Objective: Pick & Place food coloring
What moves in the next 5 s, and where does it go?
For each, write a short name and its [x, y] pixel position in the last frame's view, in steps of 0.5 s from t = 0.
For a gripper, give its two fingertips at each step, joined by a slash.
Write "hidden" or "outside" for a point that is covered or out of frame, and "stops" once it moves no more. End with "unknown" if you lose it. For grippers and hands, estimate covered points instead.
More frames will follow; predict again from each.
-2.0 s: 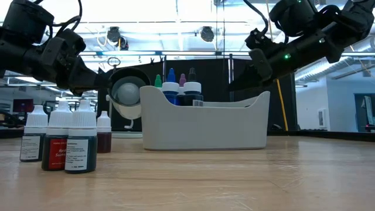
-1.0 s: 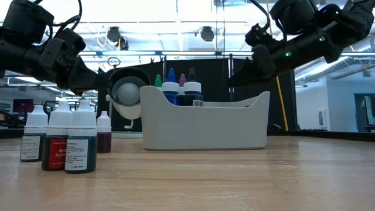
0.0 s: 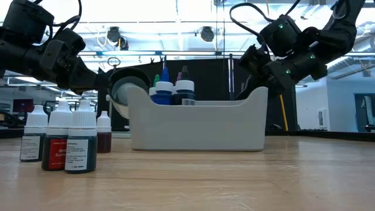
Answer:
robot's left gripper: [114, 85]/[114, 85] [114, 85]/[114, 85] [111, 93]/[111, 92] [112, 92]/[111, 92] [112, 90]/[112, 90] [113, 90]/[113, 90] [113, 90]/[113, 90] [115, 83]/[115, 83] stops
robot's right gripper: [226, 114]/[226, 114] [223, 110]/[223, 110] [223, 110]/[223, 110] [223, 109]/[223, 109] [223, 109]/[223, 109] [222, 108]/[222, 108] [213, 72]/[213, 72] [203, 26]/[203, 26] outside outside [36, 19]/[58, 44]

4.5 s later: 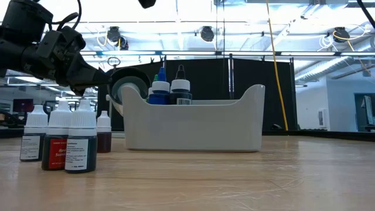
robot's left gripper: [114, 81]/[113, 80] [114, 81]/[114, 80] [114, 81]/[114, 80] [114, 82]/[113, 81] [114, 82]/[113, 81] [113, 83]/[113, 83] [113, 83]/[113, 83] [111, 56]/[111, 55] [119, 60]/[118, 59] [82, 6]/[81, 5] outside
robot's right gripper: outside [36, 19]/[58, 44] [63, 65]/[83, 80] [75, 77]/[99, 90] [72, 83]/[97, 96] [75, 88]/[99, 99] [75, 103]/[99, 113] [83, 63]/[103, 72] [186, 14]/[186, 20] outside outside

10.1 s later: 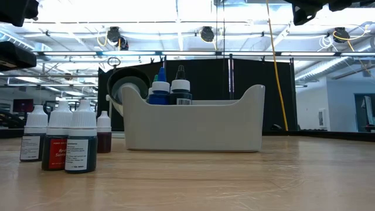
small orange food coloring bottle: hidden hidden hidden [105, 18] [177, 20] [222, 39] [223, 74] [225, 109] hidden hidden hidden
robot's left gripper: outside outside outside [110, 16]/[104, 12] [176, 23]/[174, 20] [233, 40]/[232, 38] [228, 79]/[227, 79] [228, 102]/[227, 103] [235, 106]/[234, 107] [228, 126]/[226, 128] [236, 113]/[232, 116]
robot's right gripper: outside outside outside [279, 4]/[279, 4] [275, 10]/[274, 10] [273, 9]/[272, 9] [305, 14]/[305, 14] [328, 8]/[328, 8] [331, 7]/[330, 8] [330, 5]/[329, 5] [330, 4]/[329, 4]

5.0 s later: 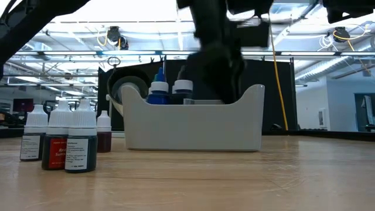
robot's left gripper: [236, 113]/[232, 116] [184, 12]/[176, 7] outside outside [70, 22]/[70, 21] [79, 39]/[78, 39] [80, 40]/[78, 39] stops
robot's right gripper: [330, 4]/[329, 4] [327, 2]/[327, 2] [307, 3]/[306, 3] [288, 19]/[287, 19] [282, 29]/[282, 29] [266, 57]/[266, 57] [267, 55]/[267, 56] [259, 25]/[259, 25] outside outside outside

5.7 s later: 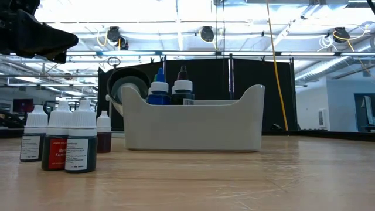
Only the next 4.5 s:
small dark food coloring bottle with white label: [81, 138] [81, 138] [81, 138] [81, 138] [80, 138] [77, 139] [74, 141] [80, 116] [98, 51] [129, 1]
robot's right gripper: outside [57, 23]/[80, 49] [72, 63]/[93, 80] [65, 73]/[90, 90] [66, 116]/[93, 123] [61, 120]/[89, 127] [60, 131]/[88, 134] [69, 128]/[78, 129] [85, 81]/[91, 85] outside

